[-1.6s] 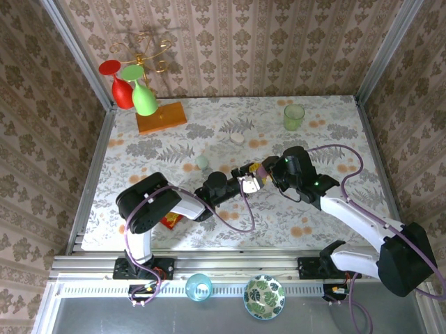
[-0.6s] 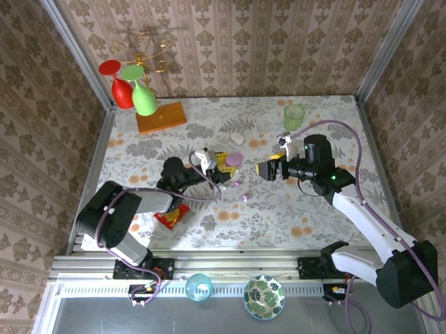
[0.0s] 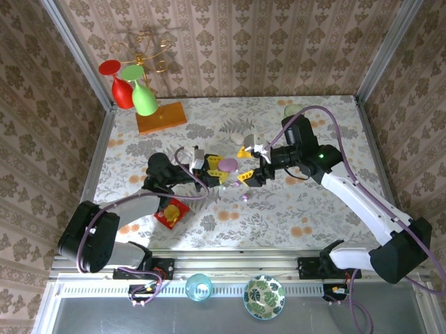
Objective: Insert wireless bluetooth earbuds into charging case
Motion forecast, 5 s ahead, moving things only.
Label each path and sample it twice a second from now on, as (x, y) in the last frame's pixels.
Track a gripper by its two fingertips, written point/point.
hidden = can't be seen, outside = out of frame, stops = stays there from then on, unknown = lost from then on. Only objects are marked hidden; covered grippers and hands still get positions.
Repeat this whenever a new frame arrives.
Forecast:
robot's right gripper: (237, 174)/(238, 153) (230, 171)/(229, 154) (230, 173)/(228, 159) (230, 170)/(229, 161) (229, 170)/(229, 162) (228, 168)/(228, 160) (228, 167)/(228, 160) (229, 167)/(228, 159) (229, 166)/(229, 158) (228, 167)/(229, 155) (232, 163)/(233, 148)

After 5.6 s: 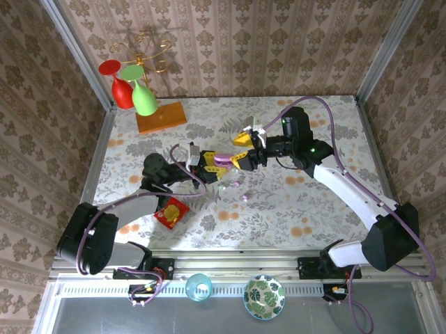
purple charging case: (224, 160) (224, 159) (224, 159) (221, 153) (217, 151) stops
robot's left gripper: (225, 160)/(226, 168) (226, 162)/(227, 170) (226, 161)/(226, 169) (222, 155)/(223, 163) (216, 154)/(218, 162) stops
robot's right gripper: (231, 155)/(234, 139) (232, 145)/(238, 129) (234, 147)/(240, 129) (243, 140)/(258, 126) (257, 162)/(270, 163) (245, 187)/(254, 187) (240, 188)/(248, 187) (239, 193)/(245, 192) (239, 194)/(244, 193) (235, 191)/(241, 190) (237, 196)/(242, 194)

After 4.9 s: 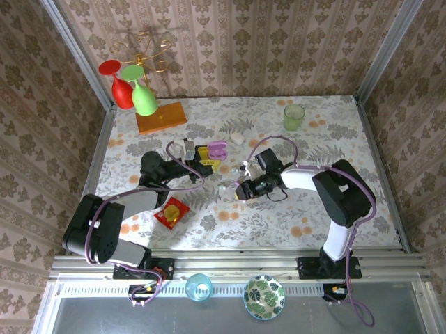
purple charging case: (217, 150) (217, 150) (218, 150) (218, 151) (218, 151) (216, 149) (206, 141) (200, 139) (195, 136) stops
robot's left gripper: (218, 152)/(220, 160) (218, 153)/(220, 160) (219, 153)/(221, 160) (219, 153)/(221, 160) (219, 153)/(221, 161) (219, 153)/(221, 161) (208, 144)/(211, 151) (201, 142)/(205, 148) (194, 138)/(199, 144) stops
robot's right gripper: (236, 194)/(241, 193) (239, 199)/(243, 197) (240, 199)/(242, 198) (252, 194)/(256, 194) (245, 188)/(252, 187) (239, 188)/(245, 188) (236, 190)/(243, 189) (231, 192)/(238, 189) stops

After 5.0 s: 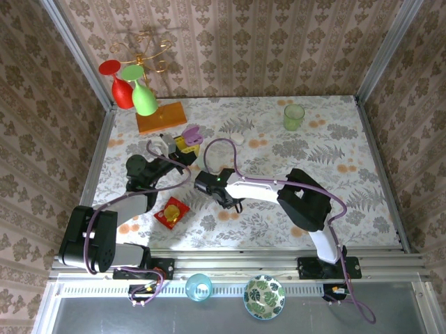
purple charging case: (192, 135) (192, 135) (192, 135) (192, 136) (198, 141) (207, 147) (213, 152) stops
robot's left gripper: (193, 138)/(198, 144) (193, 138)/(198, 144) (193, 138)/(198, 144) (193, 139)/(198, 144) (197, 141)/(202, 147) (208, 149)/(212, 156) (216, 157)/(218, 164) stops
robot's right gripper: (232, 195)/(238, 191) (231, 195)/(236, 191) (235, 196)/(239, 194) (236, 193)/(239, 191) (243, 184)/(247, 184) (237, 167)/(241, 167) (222, 155)/(225, 154) (218, 155)/(222, 153) (219, 154)/(222, 152) (221, 155)/(231, 150) (248, 160)/(259, 160)

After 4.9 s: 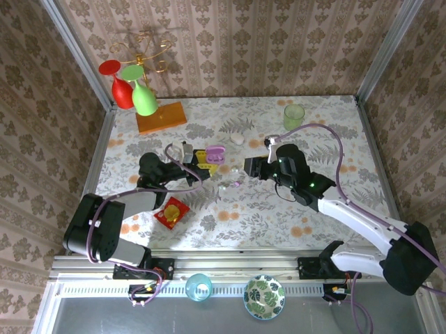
robot's right gripper: (246, 157)/(257, 155) (237, 178)/(246, 178) (226, 188)/(235, 189) (231, 176)/(240, 177) (232, 171)/(238, 172) (232, 171)/(237, 172) (232, 171)/(235, 172) (237, 168)/(240, 168) (238, 154)/(242, 154) (219, 141)/(223, 141) (212, 144)/(216, 144)

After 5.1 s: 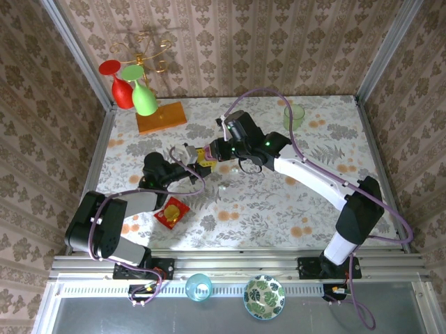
purple charging case: (213, 152) hidden hidden hidden (214, 153) (215, 156) (215, 157) (214, 153) (214, 150) (215, 149) (242, 150)
robot's left gripper: (213, 153)/(216, 160) (213, 154)/(217, 161) (213, 154)/(217, 161) (213, 154)/(217, 161) (213, 154)/(217, 161) (215, 157)/(218, 164) (214, 156)/(218, 164) (213, 151)/(217, 158) (212, 148)/(216, 155) (208, 142)/(219, 161) (217, 159)/(229, 181)
robot's right gripper: (212, 145)/(216, 144) (209, 147)/(213, 147) (207, 149)/(213, 148) (208, 149)/(214, 148) (210, 148)/(217, 146) (214, 136)/(222, 135) (218, 151)/(228, 149) (218, 146)/(225, 152) (214, 142)/(215, 146) (219, 142)/(220, 144) (259, 143)/(262, 146)

